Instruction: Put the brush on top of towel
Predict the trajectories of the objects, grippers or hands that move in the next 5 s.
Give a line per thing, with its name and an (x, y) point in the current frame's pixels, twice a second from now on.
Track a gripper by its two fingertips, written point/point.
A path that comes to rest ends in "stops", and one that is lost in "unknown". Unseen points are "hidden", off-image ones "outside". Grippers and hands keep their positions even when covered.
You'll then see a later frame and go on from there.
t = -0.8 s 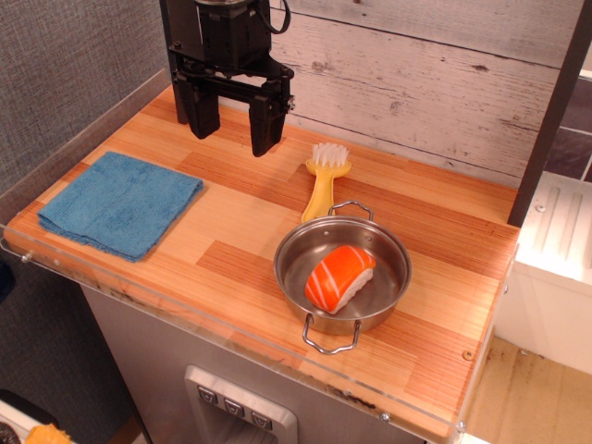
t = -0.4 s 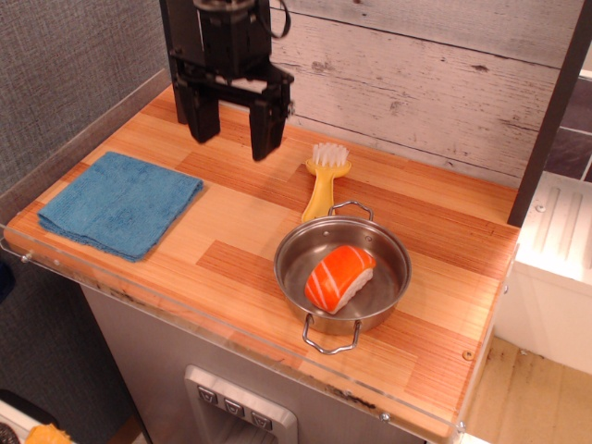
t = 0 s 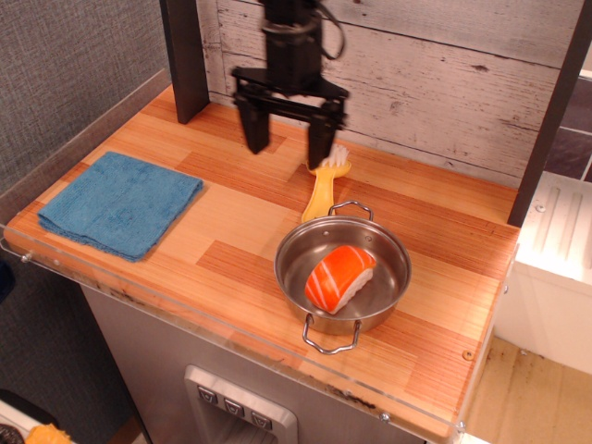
yellow brush with white bristles: (324, 184) (324, 184) (323, 184) (324, 183) (278, 161) (182, 148) (133, 168) (132, 181) (125, 196) (121, 202) (121, 202)
black robot gripper: (257, 151)/(315, 167) (286, 168)/(345, 186) (294, 183)/(341, 199) (302, 194)/(333, 205) (258, 170)/(286, 180) (162, 155)/(190, 166) (113, 177)/(141, 188) (112, 189)/(138, 200) (101, 193)/(130, 204) (97, 180)/(137, 198) (111, 167)/(166, 191)

